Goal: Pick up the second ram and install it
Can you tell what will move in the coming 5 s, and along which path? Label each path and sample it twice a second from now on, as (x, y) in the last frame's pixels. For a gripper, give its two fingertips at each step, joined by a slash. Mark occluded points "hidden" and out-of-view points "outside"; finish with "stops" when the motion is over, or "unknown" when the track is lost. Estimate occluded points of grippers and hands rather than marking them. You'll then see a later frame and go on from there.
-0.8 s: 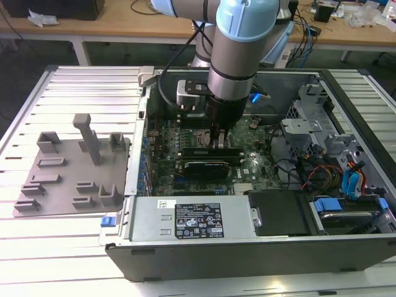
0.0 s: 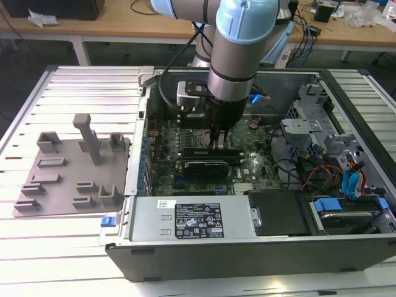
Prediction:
gripper: (212, 155)/(212, 155) (212, 154)/(212, 154) (212, 155)/(212, 156) (212, 148)/(212, 151) (213, 139)/(213, 139) (213, 139)/(213, 139) (217, 142)/(217, 142) (229, 148)/(229, 148) (232, 148)/(232, 148) (233, 152)/(233, 152) (234, 149)/(234, 149)

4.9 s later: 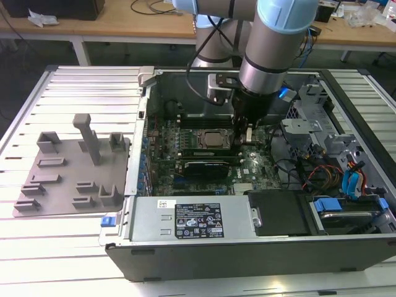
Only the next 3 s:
gripper: (234, 149)/(234, 149) (224, 149)/(224, 149) (207, 149)/(207, 149) (194, 149)/(194, 149) (191, 150)/(191, 150) (194, 147)/(194, 147) (210, 146)/(210, 146)

